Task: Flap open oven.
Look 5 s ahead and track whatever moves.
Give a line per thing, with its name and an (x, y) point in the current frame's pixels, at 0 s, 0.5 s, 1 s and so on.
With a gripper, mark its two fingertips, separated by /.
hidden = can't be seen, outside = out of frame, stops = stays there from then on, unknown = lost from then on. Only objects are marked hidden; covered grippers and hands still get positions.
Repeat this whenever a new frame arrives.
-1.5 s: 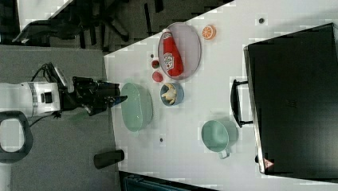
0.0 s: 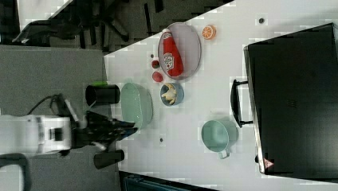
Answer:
oven door with black handle: (247, 103) (247, 103) (247, 103) (247, 103) (247, 103) (244, 103) (242, 102) (238, 102) stops
robot gripper: (138, 129)/(135, 124) (185, 116)/(181, 113) (227, 110)/(223, 110) (246, 107)/(242, 108) (250, 106)/(247, 107) (243, 104)/(240, 105) (236, 102)/(232, 103) (228, 102)/(225, 102) (228, 104)/(225, 104) (214, 101)/(212, 100) (172, 90)/(170, 88)

